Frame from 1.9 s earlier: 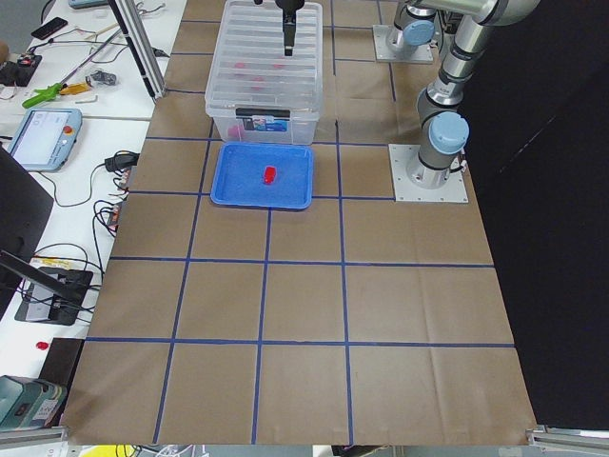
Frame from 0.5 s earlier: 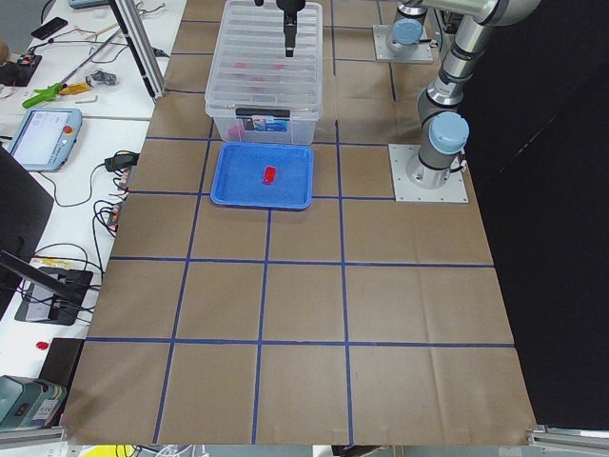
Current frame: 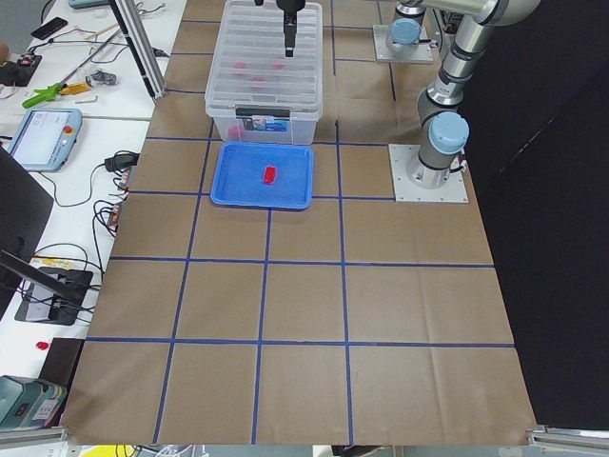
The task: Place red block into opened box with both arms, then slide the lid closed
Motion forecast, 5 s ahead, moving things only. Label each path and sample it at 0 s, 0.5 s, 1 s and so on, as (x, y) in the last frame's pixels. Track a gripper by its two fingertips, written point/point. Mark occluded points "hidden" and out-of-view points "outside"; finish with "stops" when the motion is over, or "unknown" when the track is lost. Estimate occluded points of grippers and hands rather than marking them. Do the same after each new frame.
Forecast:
clear ribbed plastic lid: (267, 52) (267, 52) (268, 51) (268, 45) (269, 39) (270, 31) (271, 21) (272, 15) stops
robot's left gripper: (289, 58)/(289, 39) (289, 57)/(289, 38) (286, 60)/(290, 41) (280, 64)/(297, 49) (281, 76)/(307, 67) (275, 88)/(303, 86) (273, 118)/(300, 118) (272, 146)/(298, 148) (264, 165)/(288, 167) (262, 170)/(284, 172) (266, 173)/(275, 174)
robot's right gripper: outside outside (280, 9)/outside (280, 9)/outside (281, 2)/outside outside outside outside outside outside outside

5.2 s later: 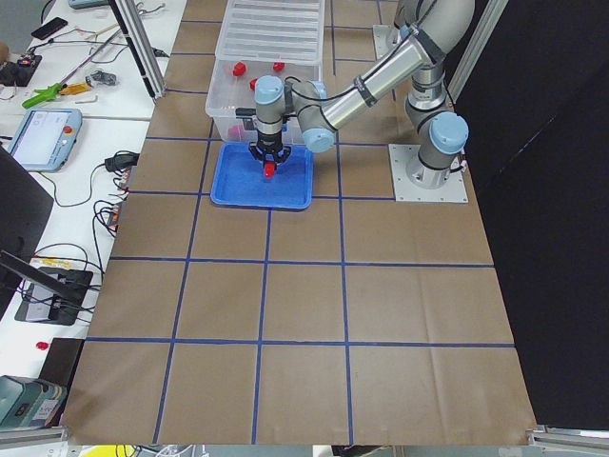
red block: (269, 169) (274, 141) (278, 114) (279, 99) (273, 109) hidden hidden hidden hidden hidden hidden
robot's left gripper: (266, 168)/(275, 169) (271, 138)/(281, 138) (277, 98)/(287, 99) (273, 99)/(283, 99) (268, 115)/(276, 115) (268, 117)/(276, 117) (265, 96)/(288, 94) (268, 68)/(292, 61) (273, 57)/(289, 45) (290, 61)/(292, 44) (298, 62)/(298, 44)

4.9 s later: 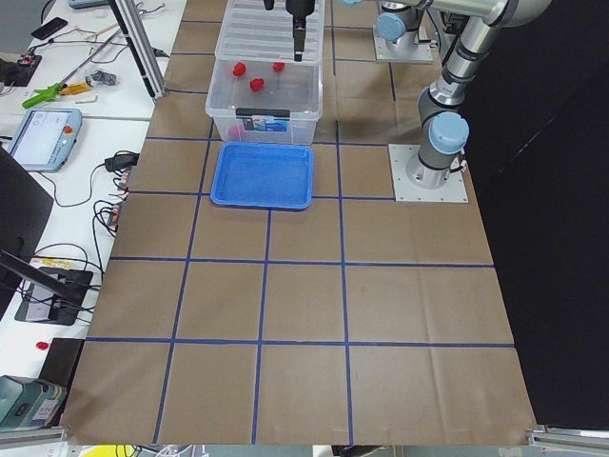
clear ribbed plastic lid: (272, 12) (272, 12) (272, 13) (271, 14) (271, 17) (270, 23) (270, 29) (269, 35) (269, 40) (268, 45) (268, 48)
robot's right gripper: outside outside outside outside outside outside outside outside outside (287, 1)/outside (287, 5)/outside

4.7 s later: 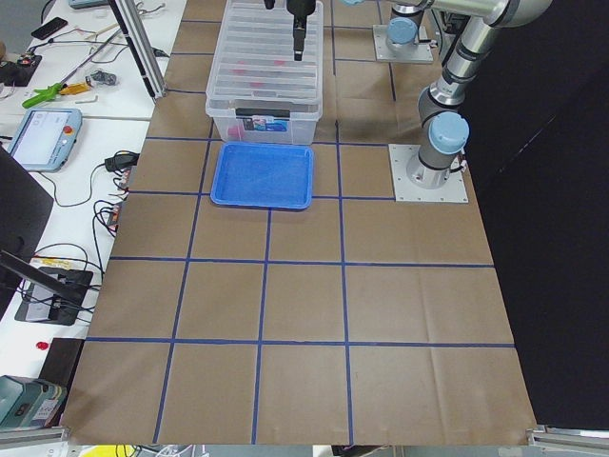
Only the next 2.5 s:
robot's right gripper: (287, 3)/outside (286, 5)/outside outside outside outside outside

